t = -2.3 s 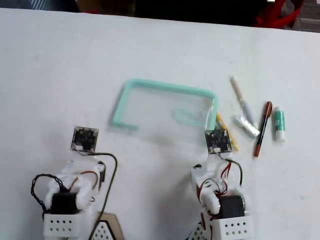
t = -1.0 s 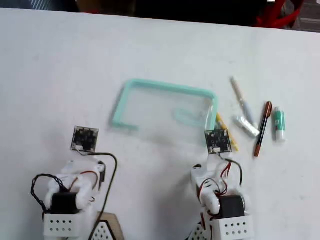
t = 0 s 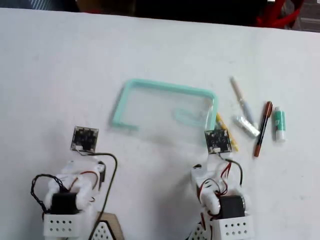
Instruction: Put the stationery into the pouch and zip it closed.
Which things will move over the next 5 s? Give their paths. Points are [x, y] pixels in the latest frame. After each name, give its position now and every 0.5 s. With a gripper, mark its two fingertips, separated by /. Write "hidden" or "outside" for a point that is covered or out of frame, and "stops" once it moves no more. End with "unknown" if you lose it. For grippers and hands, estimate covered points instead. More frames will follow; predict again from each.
left gripper: [89, 163]/[99, 163] [89, 163]/[99, 163] [89, 163]/[99, 163] [88, 160]/[100, 160] [86, 144]/[98, 144] [92, 128]/[105, 130] [116, 121]/[126, 124] [117, 116]/[127, 119] [104, 113]/[115, 114] [93, 109]/[104, 109] [94, 109]/[105, 109]
right gripper: [200, 164]/[207, 166] [200, 164]/[207, 166] [200, 164]/[207, 166] [200, 164]/[207, 166] [200, 164]/[207, 166] [200, 164]/[207, 166] [200, 164]/[207, 166] [199, 164]/[207, 164] [196, 162]/[207, 162] [212, 144]/[226, 145] [227, 139]/[242, 141]

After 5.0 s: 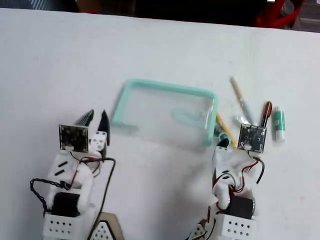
left gripper: [94, 109]/[105, 109] [98, 110]/[110, 112] [116, 120]/[126, 124] [117, 122]/[127, 126] [120, 123]/[130, 127] [112, 123]/[122, 126] [99, 121]/[109, 122] [81, 118]/[91, 116] [102, 120]/[112, 120] [106, 121]/[116, 122] [110, 121]/[121, 123]
right gripper: [227, 139]/[242, 141] [228, 139]/[242, 141] [222, 141]/[236, 143] [222, 141]/[236, 143] [222, 141]/[236, 143] [222, 141]/[236, 143] [222, 141]/[236, 143] [222, 141]/[236, 143] [223, 141]/[237, 143] [217, 141]/[230, 140] [210, 141]/[223, 137]

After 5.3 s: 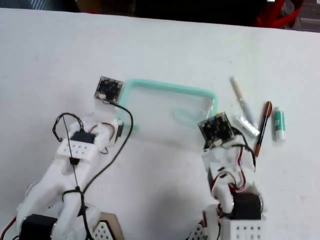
clear pouch with teal zipper: [165, 114] [165, 114] [165, 114] [165, 114] [165, 114] [165, 114] [165, 113] [166, 109] [162, 103] [155, 99] [135, 93]
left gripper: [113, 122]/[123, 124] [113, 122]/[123, 124] [113, 121]/[123, 122] [113, 121]/[123, 122] [113, 121]/[123, 122] [113, 121]/[123, 122] [113, 121]/[124, 122] [113, 119]/[127, 121] [117, 116]/[137, 122] [124, 114]/[150, 127] [121, 108]/[148, 121]
right gripper: [206, 140]/[219, 135] [216, 132]/[226, 124] [216, 132]/[225, 125] [215, 132]/[224, 126] [216, 135]/[223, 129] [216, 137]/[222, 132] [217, 138]/[222, 134] [220, 131]/[223, 128] [211, 120]/[215, 117] [198, 106]/[202, 103] [160, 95]/[164, 91]

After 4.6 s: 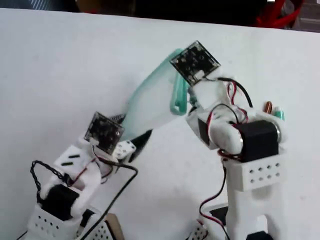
clear pouch with teal zipper: [154, 98] [130, 91] [122, 86] [127, 89] [123, 92] [123, 95] [124, 95] stops
left gripper: [126, 114]/[153, 130] [119, 106]/[147, 119] [115, 95]/[142, 111] [118, 89]/[142, 96] [110, 97]/[128, 97] [112, 103]/[127, 103] [113, 103]/[128, 104] stops
right gripper: [194, 103]/[199, 99] [151, 93]/[155, 89] [143, 92]/[147, 89] [143, 91]/[147, 87] [140, 89]/[144, 85] [133, 80]/[138, 76] [131, 68]/[136, 64] [137, 59]/[141, 56] [143, 50]/[147, 47] [163, 36]/[177, 32] [127, 50]/[141, 46]

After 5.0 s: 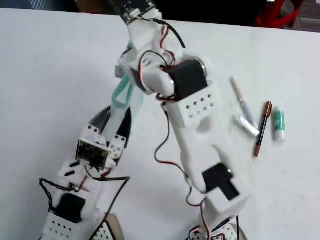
green and white glue stick: [280, 125] [280, 125] [280, 125] [280, 125] [280, 125] hidden hidden hidden hidden hidden [289, 125]
left gripper: [114, 104]/[130, 106] [114, 104]/[129, 106] [117, 104]/[136, 108] [114, 104]/[133, 107] [111, 105]/[126, 105] [109, 105]/[124, 105] [109, 106]/[124, 105] [108, 107]/[124, 106] [107, 108]/[125, 108] stops
right gripper: [127, 50]/[141, 46] [122, 56]/[135, 51] [123, 52]/[136, 47] [123, 49]/[136, 45] [123, 47]/[136, 42] [158, 49]/[172, 46] [218, 53]/[233, 53] [249, 68]/[264, 70] [261, 90]/[275, 94] [273, 112]/[286, 117] [281, 124]/[292, 127]

